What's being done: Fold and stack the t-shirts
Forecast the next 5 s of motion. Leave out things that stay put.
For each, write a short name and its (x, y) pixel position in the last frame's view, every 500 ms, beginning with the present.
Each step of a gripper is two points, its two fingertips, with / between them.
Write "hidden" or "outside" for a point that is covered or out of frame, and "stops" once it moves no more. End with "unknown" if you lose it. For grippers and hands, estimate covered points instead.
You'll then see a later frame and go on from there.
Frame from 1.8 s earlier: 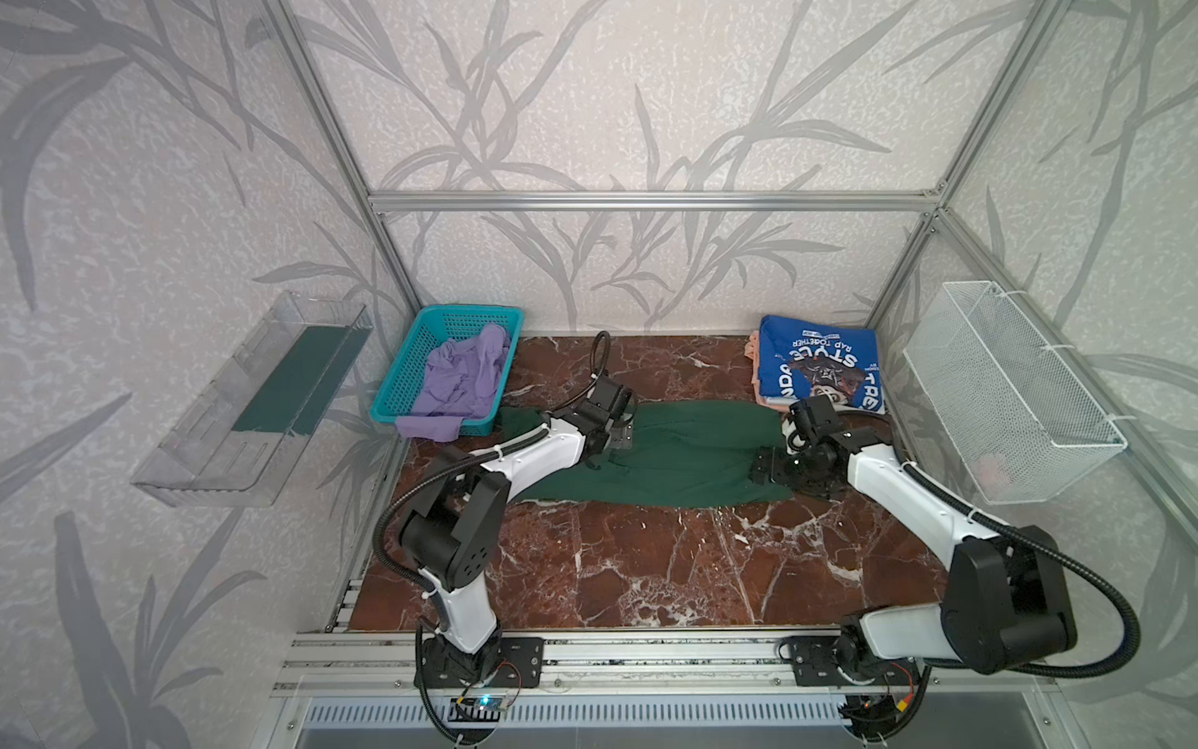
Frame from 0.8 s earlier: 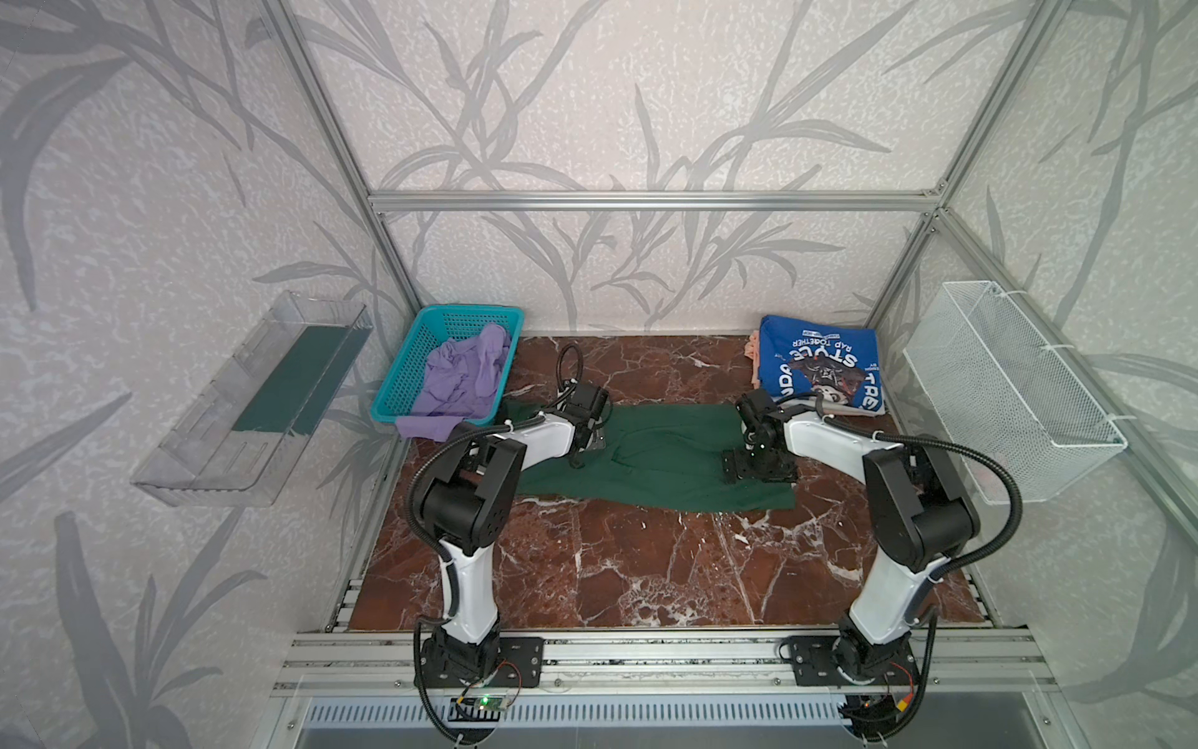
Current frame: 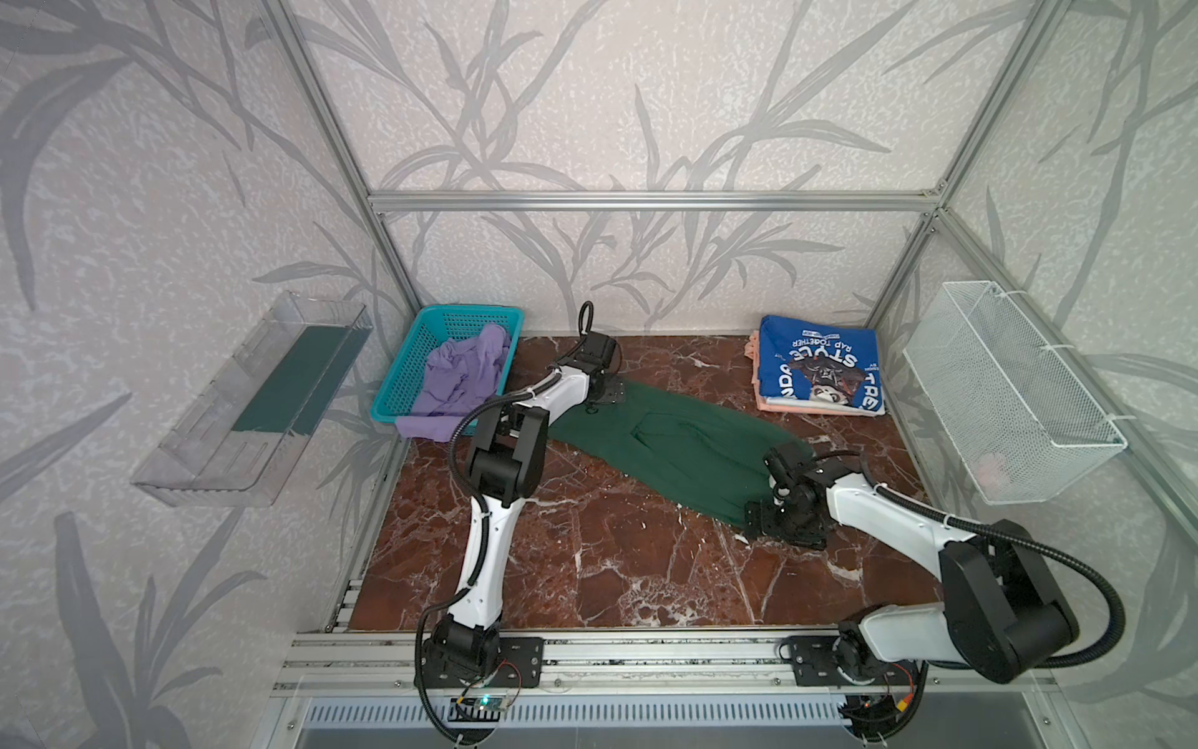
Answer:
robot's left gripper: (579, 394)/(616, 392) (568, 398)/(606, 399) (568, 396)/(607, 394) (569, 395)/(607, 394) (565, 402)/(604, 400) (617, 420)/(657, 423) (641, 449)/(672, 457) (656, 459)/(663, 461) stops
robot's right gripper: (746, 535)/(794, 543) (749, 521)/(797, 527) (762, 514)/(785, 515) (771, 510)/(773, 510) (768, 503)/(781, 504) (768, 521)/(791, 527) (766, 525)/(789, 532) (767, 525)/(788, 532) (767, 525)/(788, 532) (770, 524)/(791, 531) (776, 520)/(788, 524)

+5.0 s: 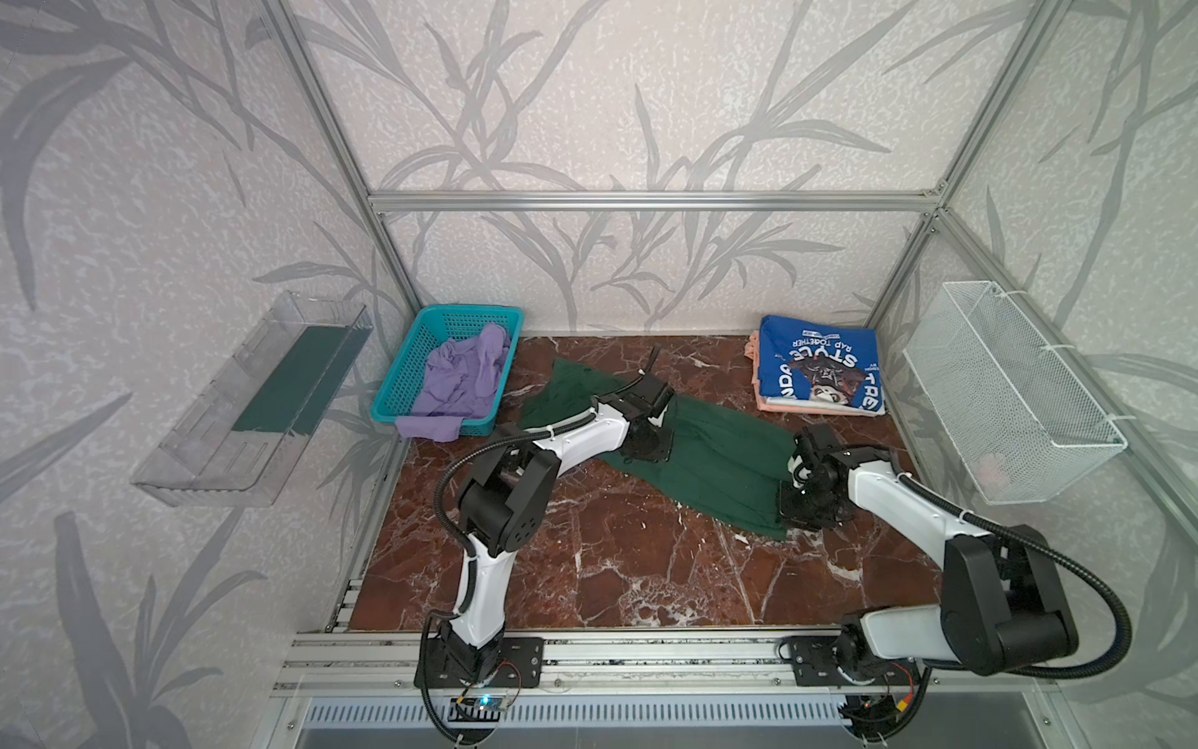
robot's right gripper: (776, 520)/(788, 524) (782, 520)/(783, 520) (781, 503)/(783, 504) stops

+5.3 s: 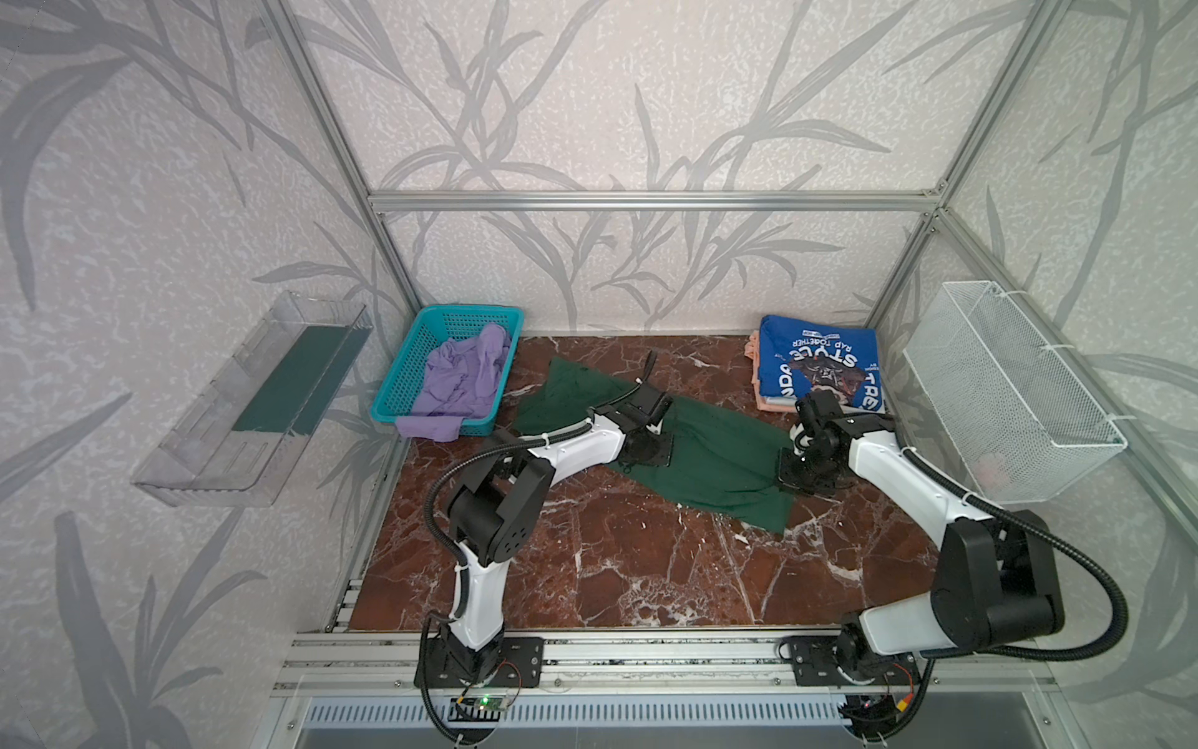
dark green t-shirt: (665, 444) (667, 444) (668, 444) (668, 444) (668, 444) (666, 443) (652, 455) (650, 466) (661, 470) stops
robot's left gripper: (660, 454)/(661, 455) (651, 445)/(652, 445) (627, 429)/(628, 429) (594, 418)/(613, 417) (584, 406)/(606, 404) (596, 399)/(621, 391) (601, 384)/(632, 373) (613, 387)/(646, 377) (654, 386)/(687, 380) (636, 380)/(671, 374) (605, 384)/(645, 379)
robot's right gripper: (781, 489)/(782, 489) (788, 495)/(789, 496) (793, 508)/(794, 509) (779, 491)/(816, 505) (742, 450)/(779, 456) (738, 466)/(766, 469) (704, 513)/(730, 512) (656, 553)/(681, 548) (648, 554)/(676, 549) (650, 543)/(688, 538) (723, 563)/(759, 565)

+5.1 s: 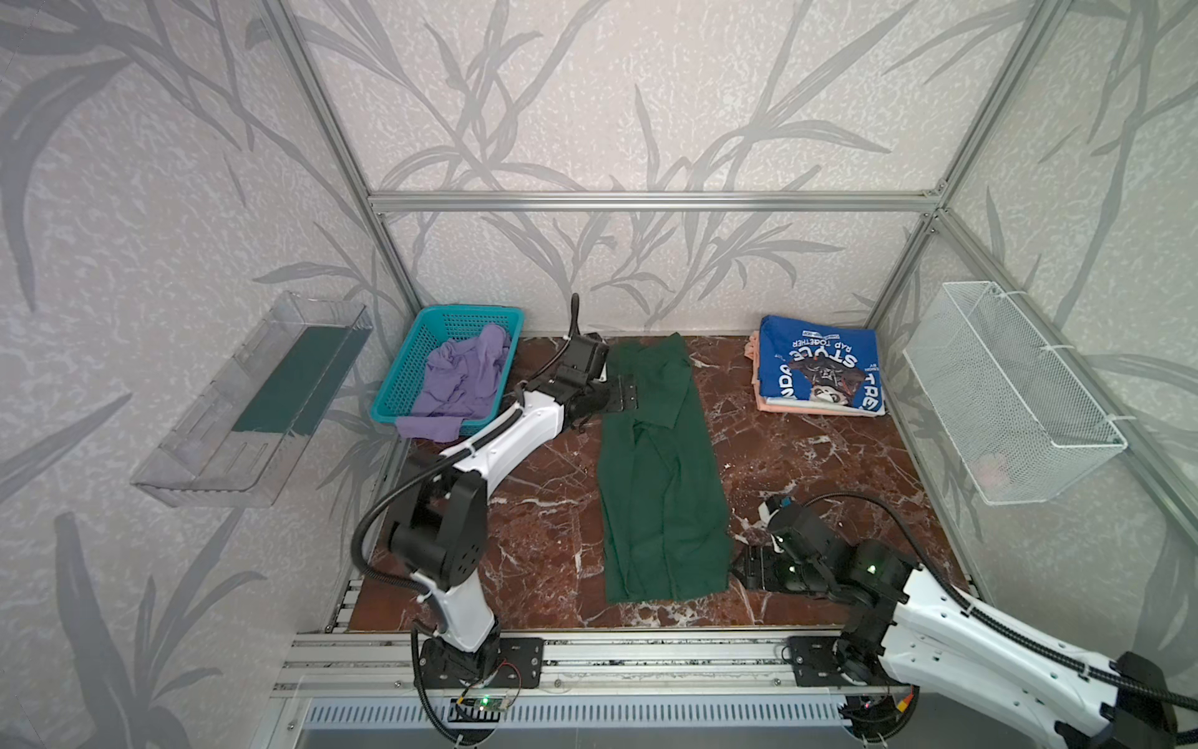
robot's left gripper: (595, 396)/(637, 391) (559, 430)/(604, 423) (552, 461)/(597, 455) (548, 515)/(595, 516) (560, 555)/(607, 564) (566, 562)/(612, 567) (598, 569)/(614, 570) (625, 576)/(626, 576) (630, 567)/(631, 567) (632, 557)/(633, 557) (626, 541)/(627, 541)
robot's right gripper: (733, 568)/(765, 571) (723, 585)/(747, 588) (714, 584)/(729, 585) (725, 583)/(727, 583) (727, 580)/(728, 580) (727, 584)/(728, 584) (727, 583)/(728, 583) (729, 585)/(730, 586) (734, 584)/(735, 584) (729, 557)/(730, 557) (730, 530)/(731, 531)

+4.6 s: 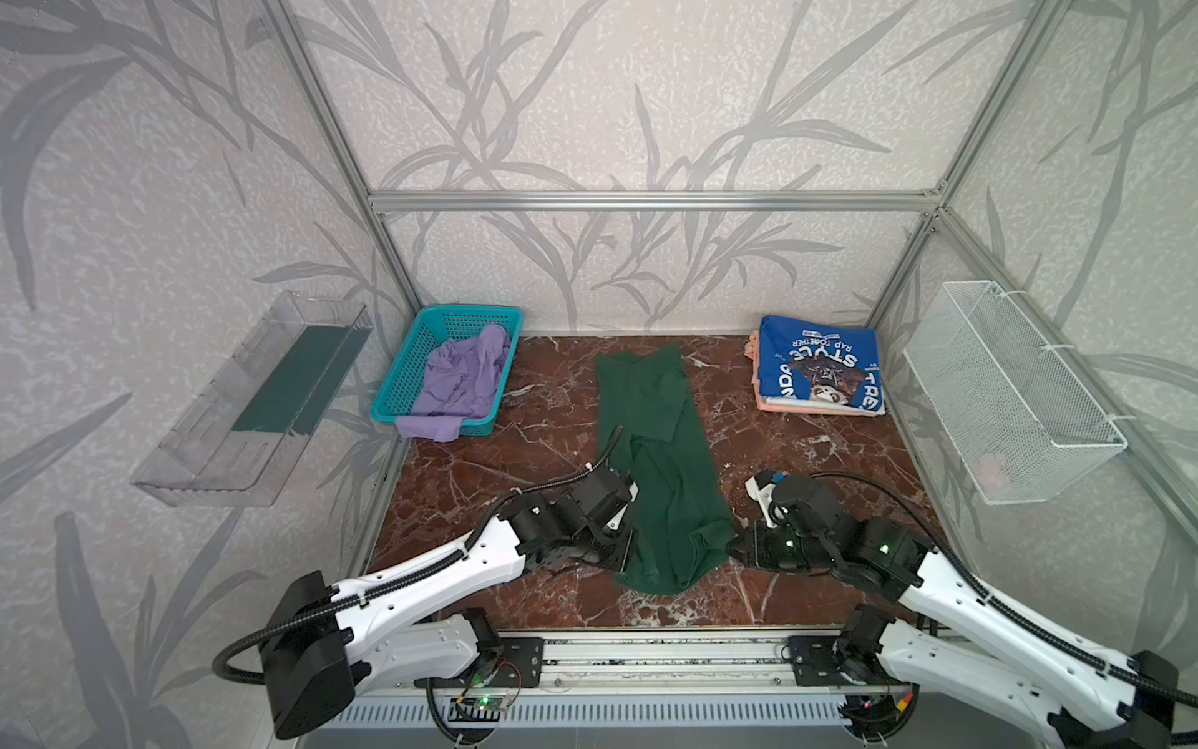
dark green t-shirt: (663, 476) (659, 463) (659, 448) (654, 441) (650, 436) (650, 436) (650, 436) (650, 436) (649, 438) (648, 446) (650, 477)
robot's left gripper: (631, 554)/(632, 554) (624, 539)/(625, 539) (618, 496)/(619, 496) (607, 481)/(608, 481) (607, 467)/(609, 465) (575, 443)/(596, 435) (565, 501)/(589, 493) (581, 513)/(604, 505) (601, 511)/(602, 510) (592, 507)/(593, 507) (578, 526)/(578, 525)
robot's right gripper: (728, 550)/(729, 550) (728, 524)/(730, 524) (718, 485)/(719, 486) (703, 456)/(704, 457) (686, 447)/(707, 454) (702, 441)/(740, 450) (712, 492)/(747, 507) (699, 506)/(718, 517) (703, 509)/(704, 510) (712, 501)/(713, 501) (720, 529)/(721, 529)

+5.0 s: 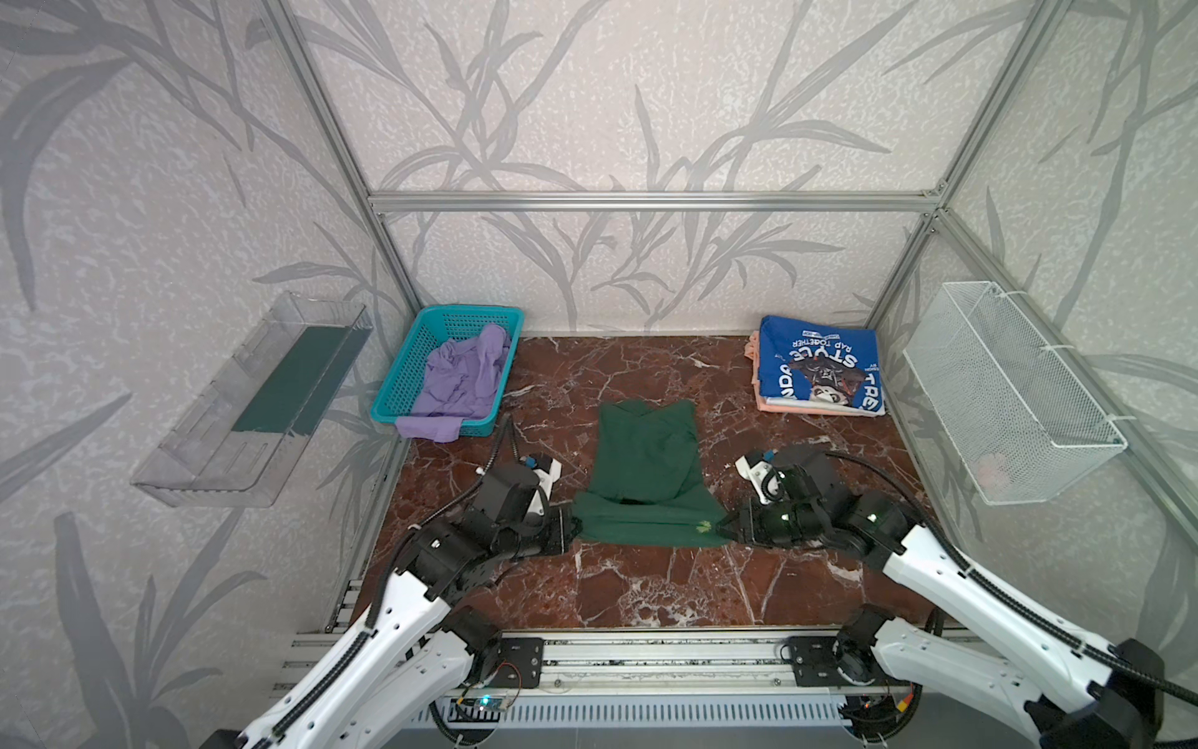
dark green t-shirt: (650, 477) (650, 474) (648, 471) (646, 463) (643, 454) (645, 452) (644, 453) (644, 451) (643, 439) (654, 415) (703, 371)
robot's left gripper: (579, 525)/(580, 525) (578, 503)/(579, 503) (579, 476)/(580, 475) (585, 449)/(586, 449) (584, 417)/(602, 408) (560, 407)/(584, 398) (562, 423)/(586, 414) (569, 428)/(592, 420) (572, 429)/(595, 420) (571, 435)/(594, 426) (571, 439)/(593, 430)
robot's right gripper: (719, 528)/(721, 528) (722, 514)/(724, 514) (714, 477)/(716, 477) (704, 442)/(705, 443) (687, 416)/(712, 432) (699, 450)/(724, 469) (699, 451)/(724, 470) (688, 452)/(710, 463) (681, 438)/(683, 438) (683, 394)/(685, 395) (717, 342)/(719, 342)

